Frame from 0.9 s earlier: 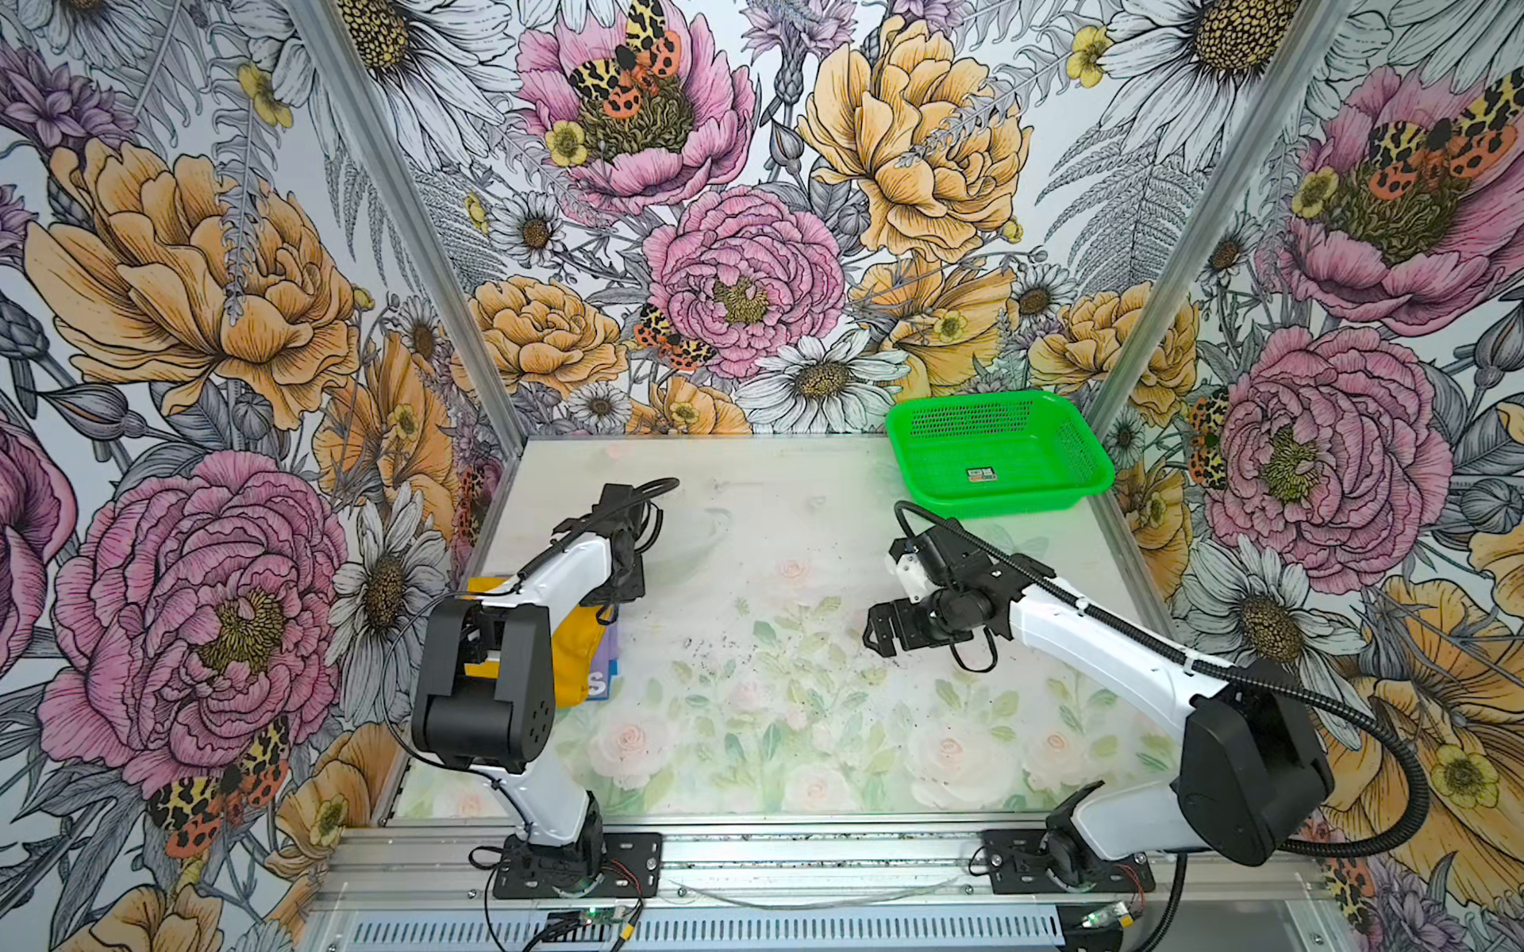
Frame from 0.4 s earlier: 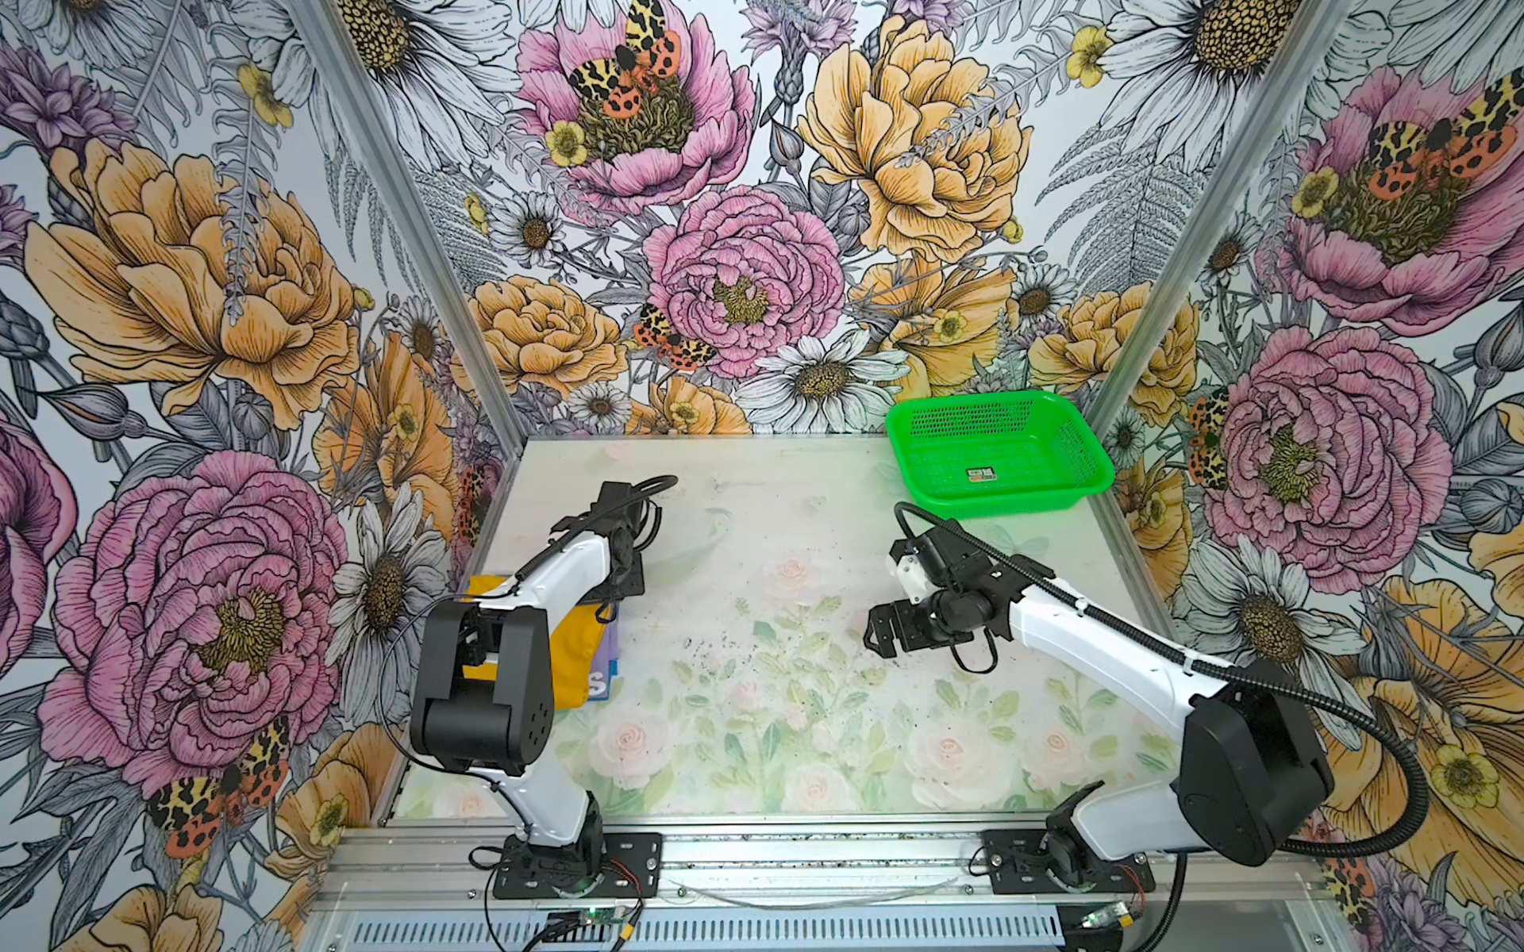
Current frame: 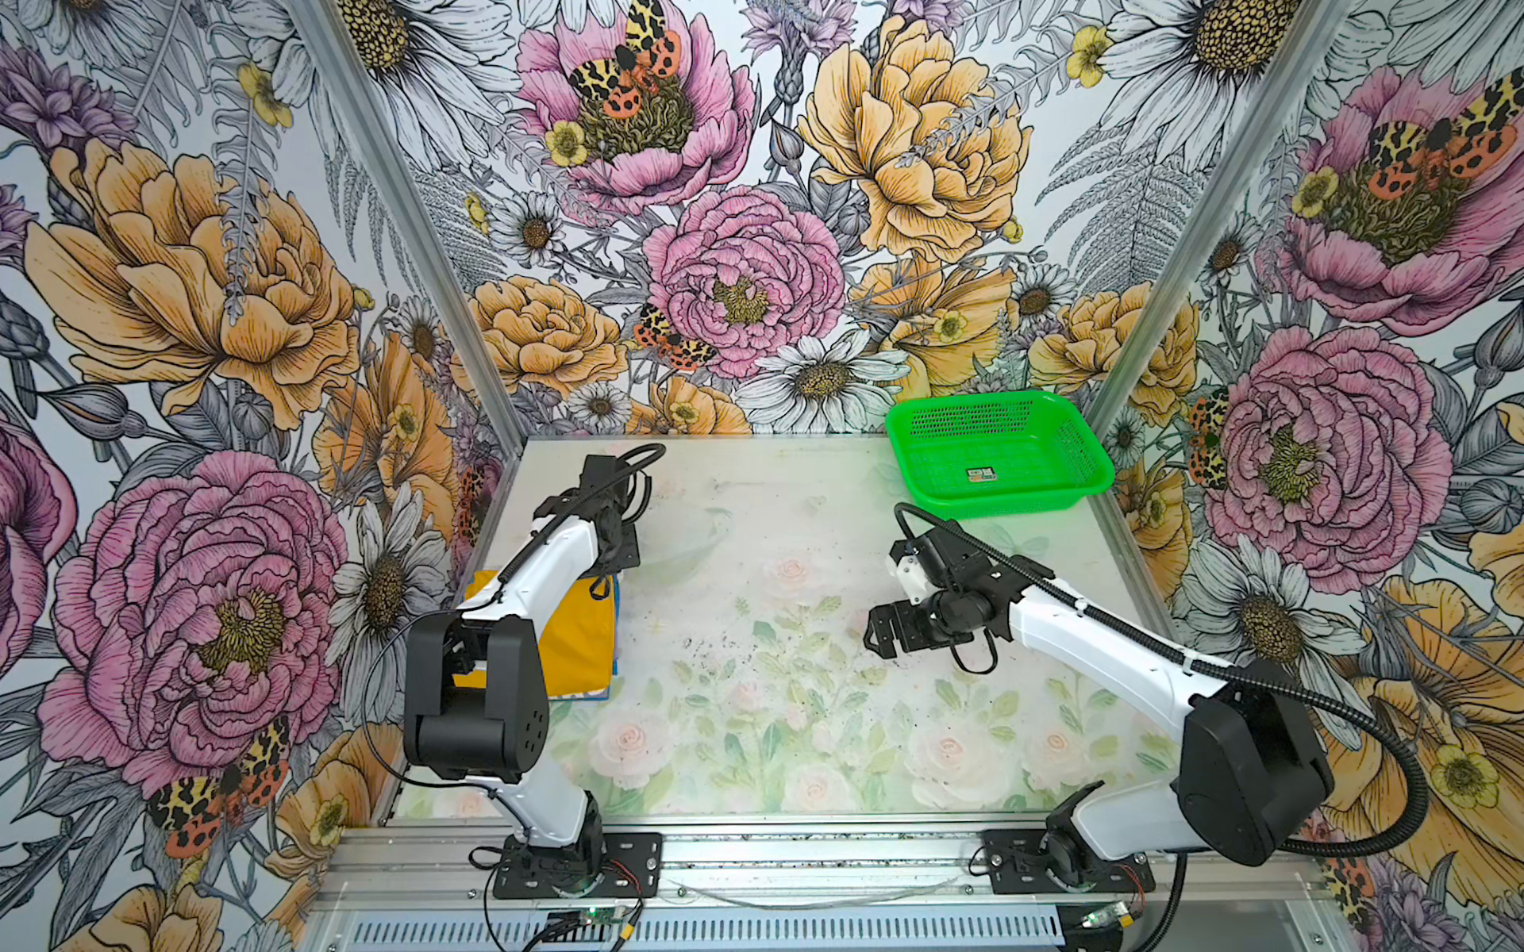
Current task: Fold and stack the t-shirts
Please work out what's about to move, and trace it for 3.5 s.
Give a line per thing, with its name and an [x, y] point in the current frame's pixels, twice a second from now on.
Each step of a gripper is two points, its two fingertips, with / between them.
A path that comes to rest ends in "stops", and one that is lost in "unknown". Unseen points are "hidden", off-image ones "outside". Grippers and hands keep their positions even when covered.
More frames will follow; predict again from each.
left gripper: [588, 585]/[624, 578] [591, 590]/[629, 578] [579, 650]/[626, 645] [575, 633]/[622, 626] [571, 619]/[619, 612] [586, 610]/[633, 603] [585, 597]/[631, 590] [599, 597]/[646, 592]
right gripper: [876, 657]/[864, 638] [874, 664]/[862, 643] [938, 638]/[931, 607] [967, 623]/[985, 603] [991, 612]/[1029, 600] stops

